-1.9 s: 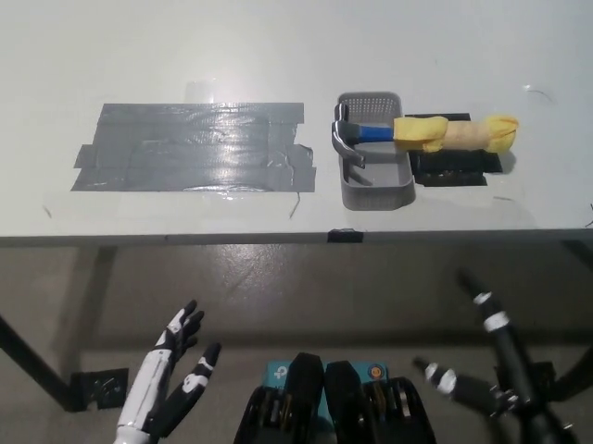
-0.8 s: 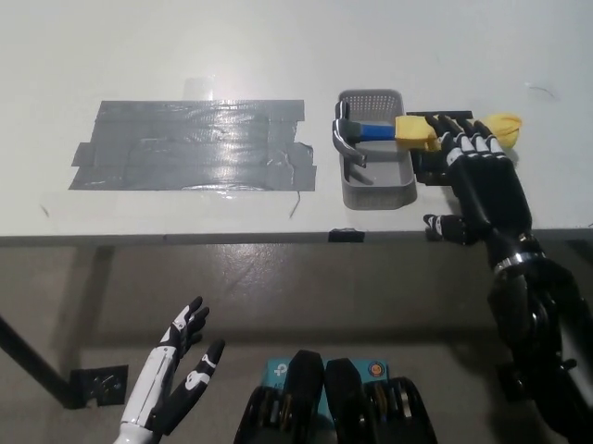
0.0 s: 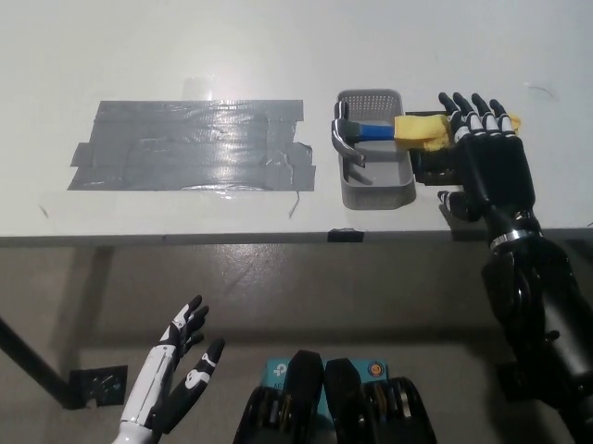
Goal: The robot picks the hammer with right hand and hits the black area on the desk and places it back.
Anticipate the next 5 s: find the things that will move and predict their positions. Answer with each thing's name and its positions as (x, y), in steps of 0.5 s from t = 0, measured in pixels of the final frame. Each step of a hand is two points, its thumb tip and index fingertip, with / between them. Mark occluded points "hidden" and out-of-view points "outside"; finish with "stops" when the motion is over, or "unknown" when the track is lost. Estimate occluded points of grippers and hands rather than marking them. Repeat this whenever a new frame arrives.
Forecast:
claw hammer with yellow-wrapped blue handle: (427, 133) (427, 133) (427, 133) (427, 133) (427, 133) (427, 133) (428, 127) (446, 103) (476, 103) (520, 122) (543, 106)
left robot hand: (221, 340)/(199, 297) (221, 339)/(199, 294) (222, 338)/(200, 293) (224, 338)/(202, 293) (225, 337)/(202, 290) (226, 337)/(204, 291) (228, 336)/(205, 290) (228, 335)/(205, 290) (228, 335)/(206, 290) (228, 336)/(207, 291) (227, 331)/(214, 291)
right robot hand: (440, 195)/(442, 94) (442, 183)/(438, 82) (441, 174)/(433, 75) (435, 173)/(424, 78) (438, 161)/(425, 66) (442, 156)/(435, 99) (446, 147)/(434, 105) (452, 139)/(455, 79) (477, 142)/(489, 79) (526, 159)/(534, 104) (555, 146)/(559, 88)

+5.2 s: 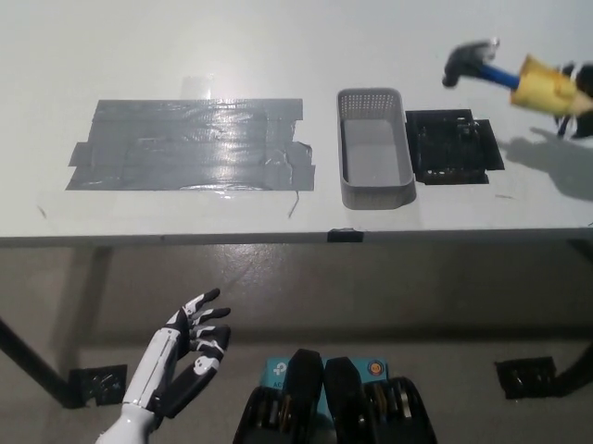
claw hammer with yellow-wrapped blue handle: (547, 90) (544, 81) (537, 124) (530, 139) (531, 96) (537, 69) (546, 106) (519, 169) (530, 141) (546, 109) (539, 129)
left robot hand: (227, 327)/(218, 290) (221, 323)/(210, 284) (216, 321)/(205, 279) (217, 321)/(206, 278) (218, 322)/(205, 278) (217, 320)/(205, 277) (214, 315)/(204, 273) (212, 314)/(204, 271) (216, 318)/(202, 273) stops
right robot hand: (561, 132)/(564, 70) (559, 118)/(557, 60) (549, 156)/(548, 105) (542, 170)/(540, 121) (539, 129)/(541, 77) (541, 98)/(542, 47) (550, 130)/(541, 82) (532, 197)/(514, 147) (537, 169)/(517, 117) (551, 120)/(540, 74) (551, 111)/(553, 62)

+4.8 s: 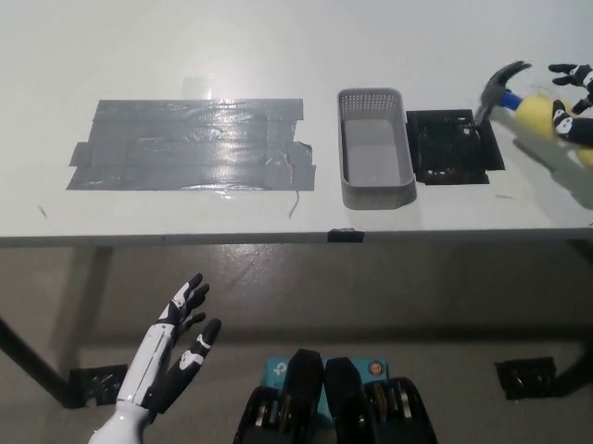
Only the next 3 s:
claw hammer with yellow-wrapped blue handle: (543, 117) (534, 146) (529, 164) (529, 164) (514, 162) (526, 164) (526, 164)
left robot hand: (218, 321)/(200, 275) (219, 321)/(198, 275) (216, 319)/(197, 275) (210, 316)/(198, 274) (210, 314)/(200, 271) (208, 327)/(196, 283) (209, 333)/(196, 290)
right robot hand: (558, 106)/(550, 68) (540, 118)/(557, 53) (539, 82)/(574, 27) (503, 135)/(551, 76) (417, 358)/(470, 253) (419, 373)/(461, 282) (423, 387)/(407, 370)

